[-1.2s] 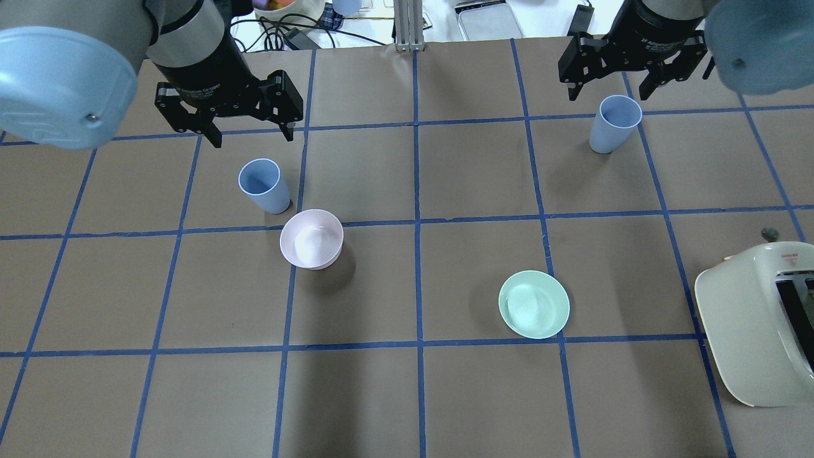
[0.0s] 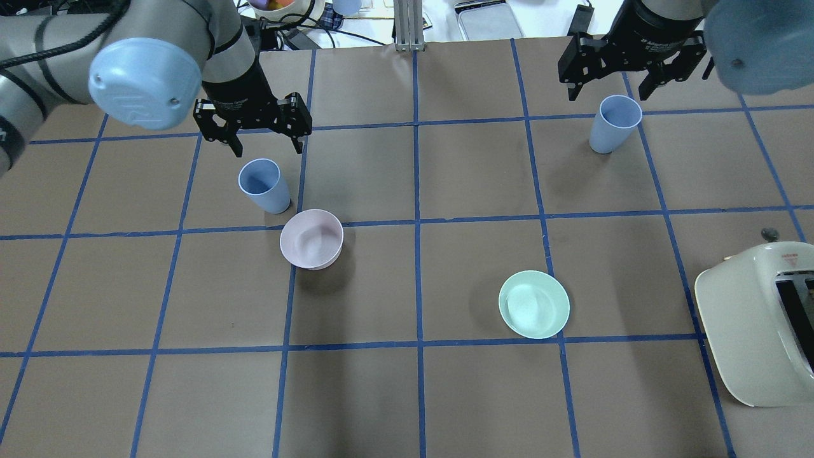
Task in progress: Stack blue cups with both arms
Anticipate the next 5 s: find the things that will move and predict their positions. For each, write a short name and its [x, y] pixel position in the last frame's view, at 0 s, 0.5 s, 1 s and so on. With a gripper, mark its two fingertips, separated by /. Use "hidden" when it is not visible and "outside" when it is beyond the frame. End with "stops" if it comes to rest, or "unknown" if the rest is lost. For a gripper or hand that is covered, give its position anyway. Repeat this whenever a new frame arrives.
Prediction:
blue cup: [265, 186] [265, 186] [265, 186] [268, 189] [275, 178] [350, 176] [418, 223] [422, 264] stops
blue cup: [614, 123] [614, 123] [614, 123] [614, 123] [614, 123] [614, 123] [614, 123] [609, 122] [602, 113] [595, 103] [525, 146]
robot's left gripper: [241, 151]/[296, 147] [264, 167]/[311, 165] [268, 182]/[309, 181] [280, 187]/[292, 187] [290, 168]/[292, 168] [362, 163]/[364, 163] [434, 218]/[436, 219] [439, 264]/[442, 264] [424, 247]/[457, 252] [352, 177]/[414, 177] [262, 152]/[327, 146]
robot's right gripper: [573, 95]/[638, 95] [576, 95]/[640, 96] [616, 87]/[679, 90] [635, 90]/[689, 92] [623, 98]/[671, 96] [617, 107]/[663, 105] [618, 118]/[655, 117] [626, 120]/[631, 120] [635, 106]/[637, 106] [615, 99]/[618, 99] [530, 152]/[532, 152]

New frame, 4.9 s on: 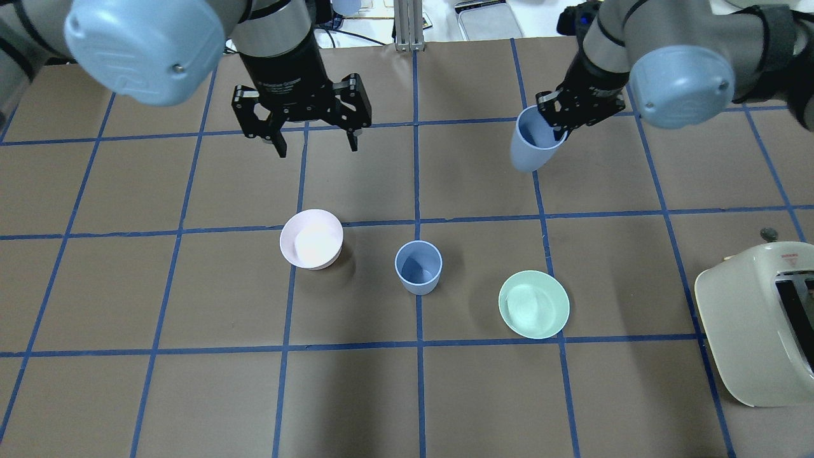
blue cup: [535, 139] [431, 208] [418, 231] [415, 249] [415, 253] stops
robot's left gripper: [269, 152]/[334, 146] [219, 147]/[286, 143] stops
robot's right gripper: [539, 147]/[541, 147] [454, 205]/[456, 204] [436, 236]/[439, 236] [439, 242]/[441, 242] [440, 248]/[442, 248] [427, 236]/[459, 234] [478, 170]/[536, 168] [571, 99]/[637, 99] [573, 84]/[642, 85] [572, 89]/[640, 91] [572, 91]/[641, 92]

